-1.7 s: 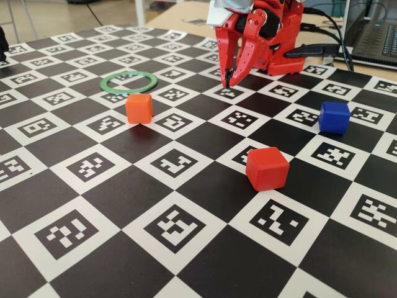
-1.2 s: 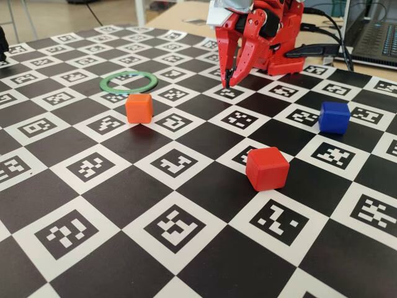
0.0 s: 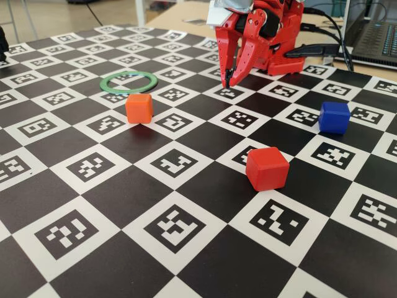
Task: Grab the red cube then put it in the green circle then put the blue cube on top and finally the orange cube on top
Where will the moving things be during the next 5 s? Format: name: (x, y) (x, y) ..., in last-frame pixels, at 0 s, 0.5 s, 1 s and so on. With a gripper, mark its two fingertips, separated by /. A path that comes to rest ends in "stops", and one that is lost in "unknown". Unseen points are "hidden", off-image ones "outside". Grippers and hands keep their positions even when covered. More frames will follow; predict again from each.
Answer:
red robot gripper: (231, 86)/(225, 88) (231, 86)/(225, 88) (231, 86)/(225, 88) (232, 86)/(225, 88) (235, 67)/(230, 69) (241, 39)/(237, 41) outside outside (282, 20)/(325, 22) (277, 83)/(316, 71) (269, 134)/(305, 113)

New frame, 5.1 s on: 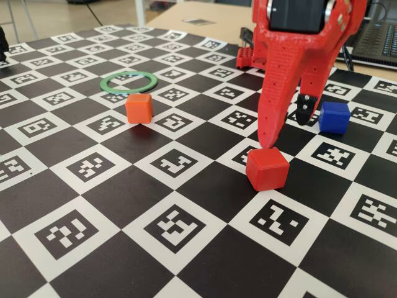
red cube: (267, 169) (267, 169) (267, 169) (267, 169) (267, 169) (267, 169) (262, 170) (247, 148) (197, 65) (159, 13) (154, 16)
red robot gripper: (267, 148)/(302, 124) (240, 184)/(280, 156) (232, 191)/(280, 164) (225, 188)/(285, 168) (219, 185)/(290, 172) (225, 186)/(290, 175) (233, 188)/(283, 178) (230, 168)/(267, 157) (184, 82)/(214, 70) (146, 24)/(173, 19) (145, 27)/(168, 21)

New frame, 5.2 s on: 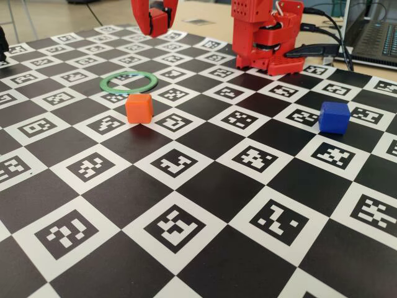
red cube: (155, 23) (142, 47) (134, 64) (131, 69) (128, 73) stops
red robot gripper: (147, 35)/(168, 27) (134, 58)/(155, 52) (125, 75)/(145, 69) (122, 80)/(143, 73) (120, 84)/(140, 78) (113, 86)/(140, 78) (102, 84)/(139, 76) (93, 63)/(138, 60) outside outside outside

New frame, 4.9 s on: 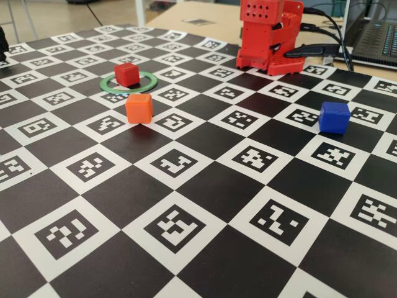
red robot gripper: outside outside outside (325, 89)/(338, 70) (326, 116)/(337, 95) (334, 132)/(338, 108) (331, 140)/(334, 114) (330, 144)/(329, 116) (330, 145)/(326, 115) (328, 145)/(325, 116) (326, 142)/(325, 117)

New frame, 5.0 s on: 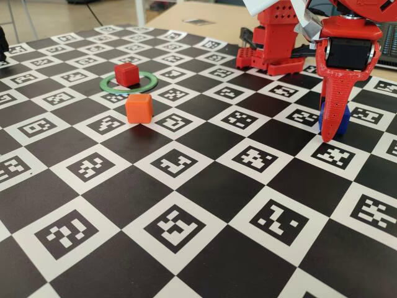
blue cube: (334, 119) (334, 117) (338, 107) (269, 45) (213, 7) (176, 6) (138, 4) (126, 19) (122, 28) (124, 37) (123, 42)
red robot gripper: (326, 142)/(325, 117) (326, 135)/(326, 120) (328, 125)/(332, 109) (254, 62)/(271, 51) (196, 23)/(220, 15) (160, 20)/(183, 12) (123, 16)/(146, 10) (112, 30)/(136, 24) (108, 39)/(132, 33) (109, 48)/(133, 41) (108, 53)/(132, 46)

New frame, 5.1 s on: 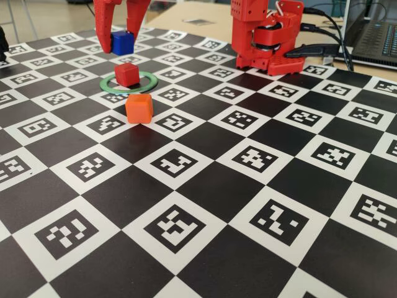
blue cube: (122, 43) (121, 44) (122, 47) (124, 52) (126, 55) stops
red robot gripper: (107, 53)/(131, 47) (106, 53)/(130, 47) (107, 56)/(130, 50) (110, 61)/(133, 55) (113, 65)/(135, 58) (112, 66)/(135, 58) (109, 68)/(136, 58) (106, 59)/(139, 52) (102, 48)/(138, 43) outside (105, 7)/(159, 9)

